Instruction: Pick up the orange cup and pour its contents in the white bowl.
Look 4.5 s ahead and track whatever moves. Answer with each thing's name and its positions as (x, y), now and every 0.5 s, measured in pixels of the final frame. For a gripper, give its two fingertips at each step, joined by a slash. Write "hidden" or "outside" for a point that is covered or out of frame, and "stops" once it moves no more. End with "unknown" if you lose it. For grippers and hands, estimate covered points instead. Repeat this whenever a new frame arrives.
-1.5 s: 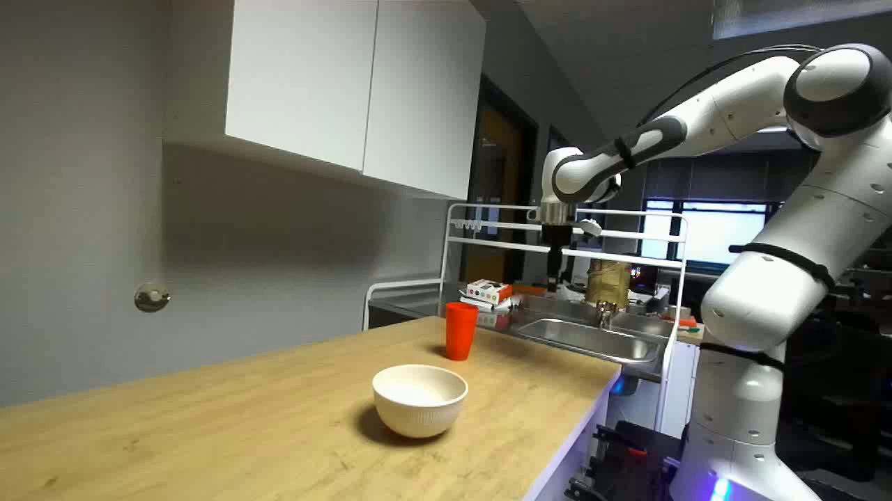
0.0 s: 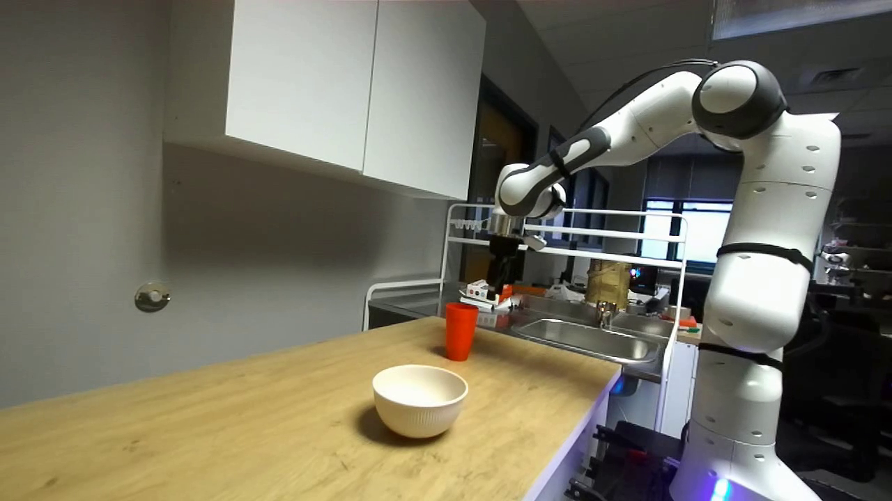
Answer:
orange cup: (460, 331) (460, 331) (458, 330) (455, 328) (456, 322) (457, 314) (447, 324) (431, 338) hidden hidden
robot gripper: (492, 301)/(500, 302) (466, 308)/(476, 309) (458, 311)/(466, 312) (454, 314)/(461, 314) (454, 309)/(460, 309) (455, 300)/(460, 300) (444, 311)/(449, 310) (428, 336)/(431, 330) (424, 360)/(426, 353) (426, 380)/(427, 373)

